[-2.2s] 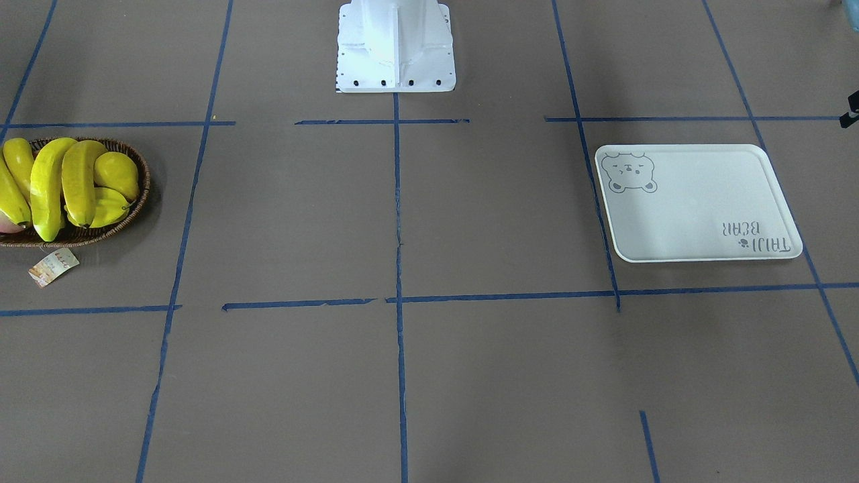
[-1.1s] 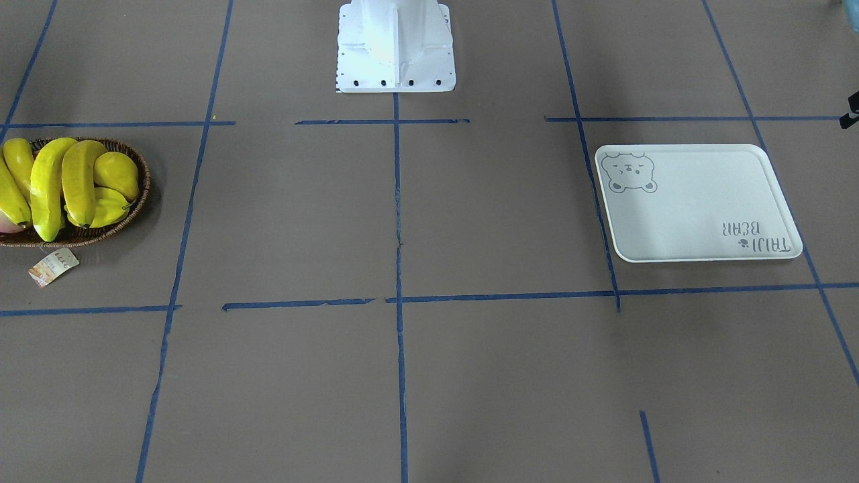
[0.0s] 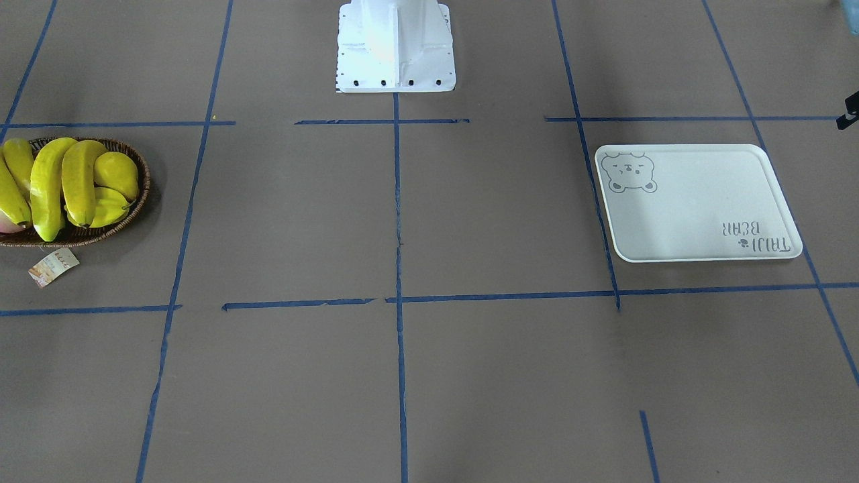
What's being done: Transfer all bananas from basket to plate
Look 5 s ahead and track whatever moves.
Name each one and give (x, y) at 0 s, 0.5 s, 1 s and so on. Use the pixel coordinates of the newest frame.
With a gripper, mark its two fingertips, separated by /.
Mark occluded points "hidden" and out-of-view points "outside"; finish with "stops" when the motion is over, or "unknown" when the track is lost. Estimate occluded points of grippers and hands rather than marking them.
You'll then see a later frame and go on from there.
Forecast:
robot's right gripper: outside (43, 145)/outside (75, 147)/(21, 159) (88, 153)/(40, 164) (96, 160)/(53, 170) (100, 162)/(59, 171) (101, 164)/(64, 173) (102, 165)/(67, 173) (100, 168)/(70, 175) (98, 169)/(76, 174) (100, 158)/(78, 165)

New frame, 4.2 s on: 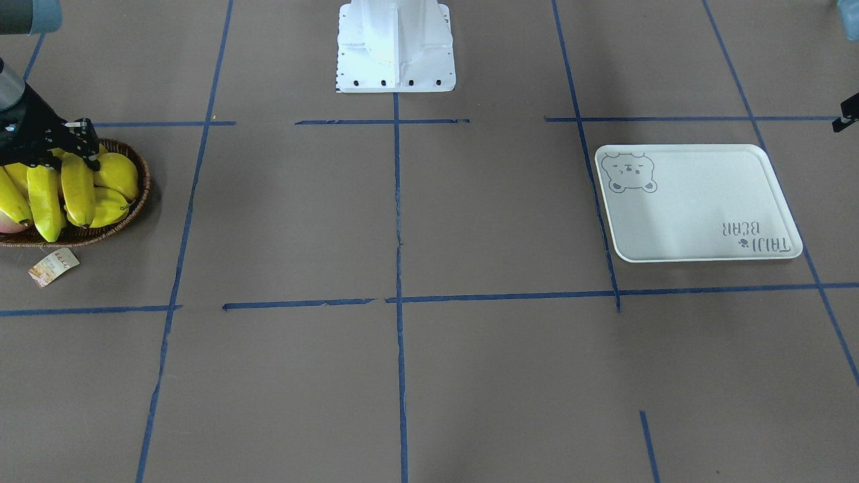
yellow banana: (81, 177) (84, 172) (87, 167) (94, 164) (115, 174) (154, 184) (195, 192) (239, 182) (284, 173) (328, 171) (373, 165)
robot's left gripper: outside/(837, 128) outside/(837, 128) outside/(837, 129) outside/(837, 128) outside/(840, 143) outside/(839, 160) (833, 187)/(783, 173) (748, 187)/(706, 175) (641, 184)/(603, 167) (548, 173)/(509, 150) (506, 168)/(466, 142)
robot's right gripper: (100, 168)/(71, 175) (100, 167)/(78, 172) (98, 153)/(77, 160) (110, 152)/(90, 161) (130, 161)/(110, 169) (160, 171)/(140, 180) (219, 178)/(200, 185) (258, 173)/(240, 182) (299, 158)/(284, 168) (345, 157)/(329, 168) (388, 152)/(371, 163)

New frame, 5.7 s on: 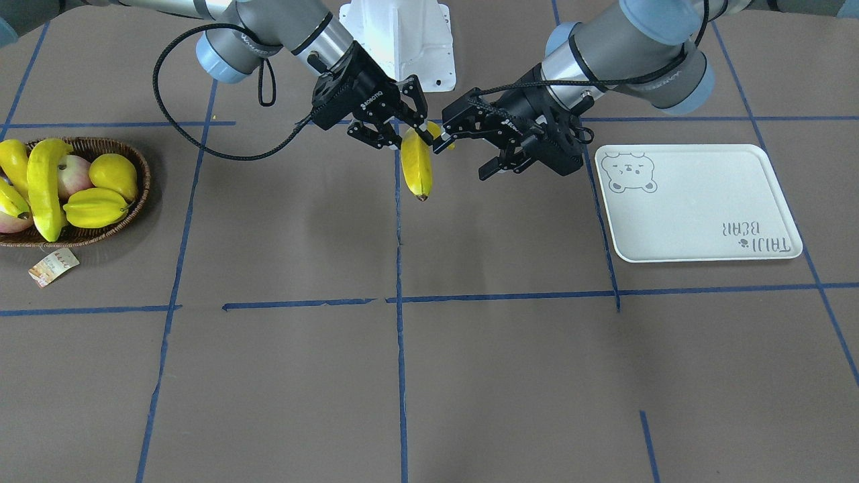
yellow banana: (419, 158) (421, 157) (423, 157) (425, 156) (427, 156) (427, 156) (427, 156) (427, 156) (427, 156) (429, 159) (463, 173)
robot's left gripper: (478, 175)/(436, 150) (453, 177)/(413, 156) (442, 176)/(411, 159) (438, 175)/(410, 161) (437, 175)/(409, 161) (434, 176)/(411, 164) (433, 175)/(412, 164) (429, 174)/(412, 165) (427, 173)/(411, 165) (430, 174)/(414, 166) (442, 188)/(426, 184)
robot's right gripper: (431, 142)/(413, 154) (437, 138)/(420, 150) (438, 138)/(420, 149) (438, 137)/(421, 149) (439, 136)/(422, 148) (440, 136)/(422, 148) (440, 137)/(422, 149) (440, 136)/(422, 148) (445, 131)/(416, 149) (447, 125)/(406, 151) (440, 133)/(398, 157)

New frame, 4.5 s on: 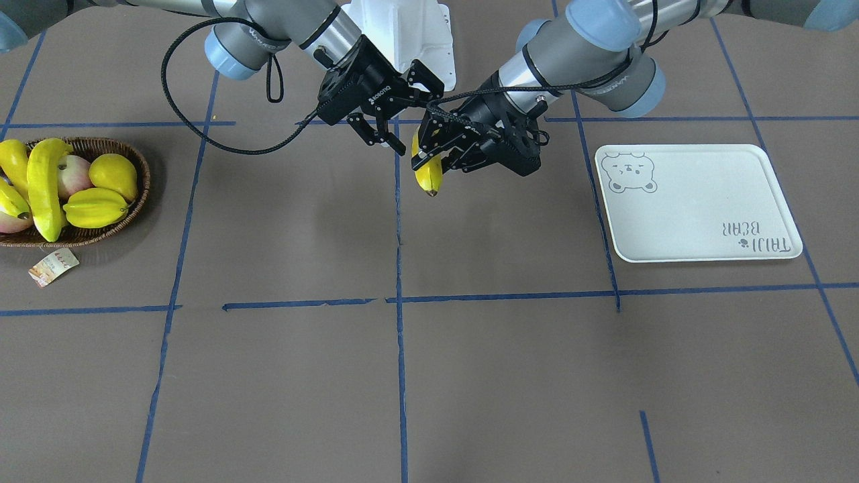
yellow banana: (427, 158) (462, 173) (496, 187) (556, 177) (623, 161) (688, 157) (739, 187) (758, 197) (770, 203) (767, 207) (765, 211)
robot's left gripper: (430, 174)/(414, 166) (441, 187)/(425, 182) (497, 213)/(481, 214) (576, 195)/(559, 201) (646, 183)/(630, 190) (719, 179)/(705, 188) (759, 208)/(749, 217) (786, 219)/(777, 228) (792, 222)/(781, 231) (803, 216)/(778, 232) (800, 208)/(769, 220)
robot's right gripper: (447, 124)/(407, 151) (441, 132)/(399, 157) (418, 142)/(373, 160) (372, 166)/(322, 176) (325, 187)/(271, 195) (307, 193)/(253, 202) (308, 191)/(254, 201) (309, 191)/(256, 200) (310, 191)/(256, 200) (308, 190)/(254, 199) (266, 189)/(212, 198)

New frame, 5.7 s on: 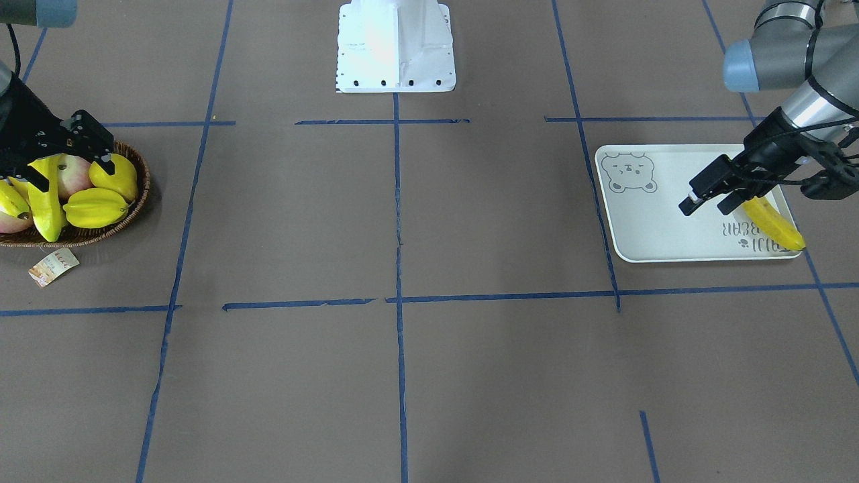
long greenish-yellow banana: (44, 186) (44, 186) (44, 186) (44, 186) (44, 186) (47, 187) (51, 188) (51, 183) (60, 182) (127, 195) (195, 208)
robot's left gripper: (722, 212)/(686, 212) (687, 207)/(651, 205) (675, 202)/(639, 198) (673, 199)/(638, 196) (673, 198)/(638, 196) (673, 198)/(638, 196) (673, 199)/(639, 197) (673, 199)/(639, 197) (669, 199)/(635, 196) (647, 197)/(611, 192) (611, 193)/(575, 187)
robot's right gripper: (114, 172)/(54, 188) (66, 154)/(5, 164) (68, 140)/(10, 148) (74, 146)/(19, 150) (77, 155)/(31, 159) (77, 159)/(43, 162) (73, 161)/(51, 163) (74, 154)/(51, 156) (79, 149)/(57, 154) (131, 170)/(110, 176) (222, 175)/(205, 182)

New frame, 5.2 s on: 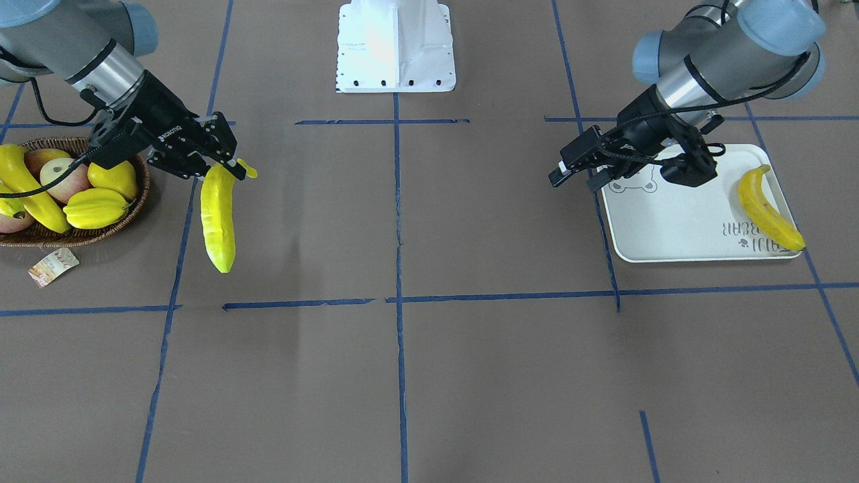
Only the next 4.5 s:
long greenish-yellow banana: (219, 212) (283, 204) (334, 195) (355, 185) (375, 175) (386, 170) (388, 169) (397, 172) (424, 185) (503, 214)
robot's left gripper: (589, 189)/(554, 183) (512, 174)/(475, 169) (444, 175)/(404, 168) (415, 181)/(373, 174) (405, 184)/(367, 178) (398, 182)/(366, 178) (388, 182)/(372, 180) (391, 182)/(375, 181) (422, 199)/(407, 199) (505, 235)/(493, 239)
robot's right gripper: (244, 177)/(228, 185) (308, 176)/(293, 185) (363, 158)/(348, 168) (392, 140)/(377, 151) (402, 133)/(388, 144) (408, 133)/(393, 145) (409, 135)/(394, 146) (414, 123)/(381, 150) (406, 128)/(367, 155) (347, 140)/(304, 158)

